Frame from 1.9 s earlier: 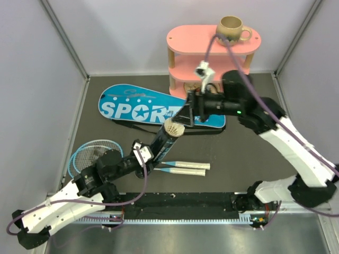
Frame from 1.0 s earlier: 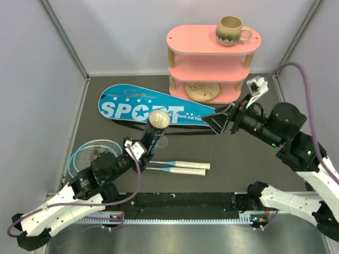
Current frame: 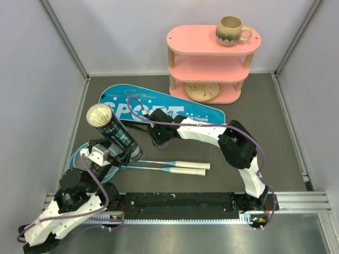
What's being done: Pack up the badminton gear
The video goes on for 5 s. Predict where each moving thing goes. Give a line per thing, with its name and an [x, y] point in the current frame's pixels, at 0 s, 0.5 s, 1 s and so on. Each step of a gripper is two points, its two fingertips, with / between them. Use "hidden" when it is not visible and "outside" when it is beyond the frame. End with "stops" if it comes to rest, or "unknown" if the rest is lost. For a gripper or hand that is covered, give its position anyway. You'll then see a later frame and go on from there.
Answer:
black shuttlecock tube: [116, 133] [116, 133] [122, 132] [154, 126] [166, 136] [167, 137] [167, 138] [167, 138] [166, 139] [164, 142] [162, 145]
clear plastic tube lid: [162, 141] hidden hidden [208, 123] [214, 125] [201, 129] [194, 130] [191, 129] [189, 130] [186, 133] [185, 135]
white feather shuttlecock: [99, 115] [99, 115] [110, 114] [165, 108] [188, 125] [190, 128] [190, 128] [190, 129] hidden hidden hidden
robot's left gripper: [119, 133]/[134, 142] [120, 133]/[134, 142] [121, 132]/[136, 141] [145, 130]/[156, 142] [153, 136]/[160, 150] [154, 137]/[161, 151] [154, 138]/[161, 152] [154, 138]/[161, 152] [154, 139]/[160, 153] [150, 141]/[157, 155] [150, 144]/[156, 158]
robot's right gripper: [154, 145]/[158, 142] [154, 147]/[156, 146] [165, 150]/[165, 150] [205, 122]/[205, 122] [214, 125]/[214, 125] [196, 130]/[196, 130] [190, 132]/[190, 132] [187, 131]/[187, 131] [184, 131]/[184, 131] [179, 137]/[179, 137] [176, 137]/[179, 133]

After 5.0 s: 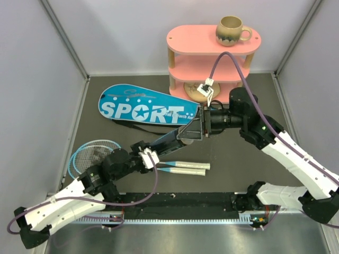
black shuttlecock tube: [162, 146] [168, 135] [173, 122] [181, 120] [222, 119] [261, 134] [266, 135] [262, 131] [257, 128] stops
clear plastic tube lid: [185, 135] [184, 109] [163, 69] [160, 69] [217, 75] [274, 104] [285, 106] [282, 104] [277, 101] stops
robot's left gripper: [150, 144]/[156, 158] [160, 135]/[169, 148] [176, 127]/[186, 131] [177, 125]/[186, 124] [145, 127]/[161, 131] [137, 144]/[151, 149] [134, 149]/[146, 156] [123, 149]/[134, 156] [128, 153]/[140, 154] [136, 157]/[148, 155] [132, 151]/[147, 148]
robot's right gripper: [176, 136]/[179, 132] [208, 143]/[214, 130] [181, 161]/[192, 151] [179, 149]/[188, 143] [217, 139]/[229, 140] [248, 145]/[257, 153] [252, 145]/[264, 154] [235, 118]/[255, 121] [194, 131]/[206, 121] [186, 127]/[192, 116] [182, 120]/[182, 120]

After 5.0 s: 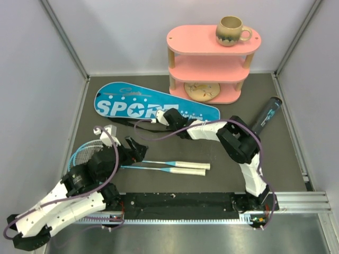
blue SPORT racket bag: [150, 104] [148, 105] [148, 108] [147, 110] [146, 110] [145, 110] [147, 111] [151, 110] stops
robot's left gripper: [132, 150]/[147, 147] [142, 129]/[150, 125] [155, 124]/[163, 116] [160, 119]/[164, 115] [158, 124]/[162, 119] [160, 127]/[165, 121] [164, 121]/[166, 119] [153, 122]/[153, 122] [158, 117]/[158, 117] [148, 120]/[159, 115] [147, 110]/[159, 104]
robot's right gripper: [182, 120]/[182, 120] [179, 115]/[180, 115] [172, 119]/[172, 119] [169, 124]/[169, 124] [168, 123]/[168, 123] [168, 124]/[168, 124] [169, 124]/[169, 124] [172, 116]/[172, 116] [161, 116]/[165, 114] [162, 115]/[162, 115] [161, 116]/[161, 116]

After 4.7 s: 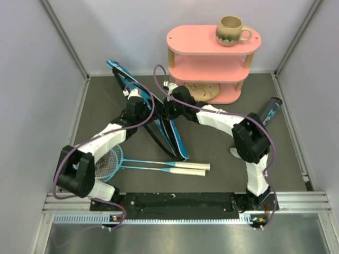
blue SPORT racket bag: [150, 110] [149, 111] [149, 108] [149, 109] [148, 108] [143, 101] [140, 98] [140, 99] [139, 99] [138, 98] [126, 91]
blue badminton racket: [136, 159] [136, 159] [136, 159] [136, 159] [136, 159] [136, 159] [136, 159] [136, 159] [136, 157] [138, 153] [152, 155]
robot's left gripper: [149, 118]/[161, 112] [146, 105]/[154, 102] [141, 105]/[141, 105] [139, 109]/[141, 108] [145, 115]/[146, 115] [142, 97]/[142, 97] [142, 101]/[142, 101] [141, 103]/[141, 103] [141, 104]/[141, 104] [138, 104]/[138, 104] [129, 92]/[129, 92]
robot's right gripper: [161, 116]/[161, 116] [161, 117]/[161, 117] [164, 113]/[164, 113] [162, 114]/[162, 114] [161, 114]/[162, 114] [166, 115]/[175, 110] [173, 156]/[177, 147] [151, 164]/[153, 158] [149, 162]/[150, 158] [149, 155]/[149, 155] [167, 156]/[168, 156]

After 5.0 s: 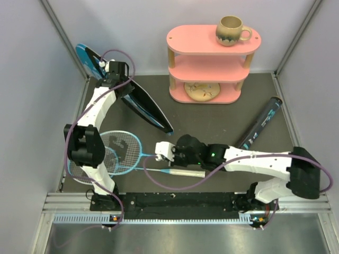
blue SPORT racket bag: [125, 90] [113, 84] [118, 97] [126, 105] [129, 103] [139, 107] [151, 111] [154, 111] [155, 112] [156, 113] [160, 114]
blue badminton racket: [154, 156] [172, 139] [171, 118] [163, 115] [165, 123] [159, 115] [155, 108] [156, 108] [158, 109] [157, 111] [158, 114]
robot's left gripper: [128, 91]/[128, 91] [120, 87]/[120, 87] [120, 100]/[120, 100] [128, 107]/[128, 107] [133, 104]/[133, 104] [142, 108]/[142, 108] [152, 113]/[152, 113] [155, 113]/[155, 113] [155, 112]/[155, 112] [159, 111]/[159, 111] [155, 116]/[155, 116]
robot's right gripper: [170, 158]/[170, 158] [194, 148]/[194, 148] [191, 129]/[191, 129] [167, 122]/[167, 122] [167, 129]/[167, 129] [159, 119]/[159, 119] [153, 108]/[153, 108] [154, 104]/[154, 104] [155, 105]/[155, 105] [158, 101]/[158, 101] [156, 107]/[156, 107]

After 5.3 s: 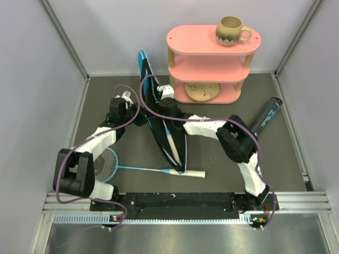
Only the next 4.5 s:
blue SPORT racket bag: [163, 114] [160, 111] [148, 109] [137, 110] [127, 111] [118, 111] [112, 108] [110, 106] [121, 116] [119, 115]
blue badminton racket: [162, 115] [159, 115] [145, 111] [133, 110] [124, 110] [117, 109] [112, 106] [110, 105] [120, 112] [119, 114]
blue badminton racket: [131, 167] [131, 167] [131, 167] [131, 167] [133, 167] [141, 168] [171, 153] [179, 143] [172, 141] [171, 141]
robot's left gripper: [156, 115]/[156, 115] [154, 109]/[154, 109] [143, 104]/[143, 104] [125, 102]/[125, 102] [119, 105]/[119, 105] [112, 104]/[112, 104] [106, 98]/[106, 98] [104, 97]/[104, 97] [111, 107]/[111, 107] [112, 113]/[112, 113]
robot's right gripper: [159, 108]/[163, 107] [161, 116]/[173, 108] [169, 172]/[173, 158] [142, 171]/[143, 158] [141, 171]/[141, 162] [148, 166]/[148, 166] [171, 151]/[171, 151] [183, 144]/[183, 144] [174, 144]/[175, 144] [169, 139]/[169, 139]

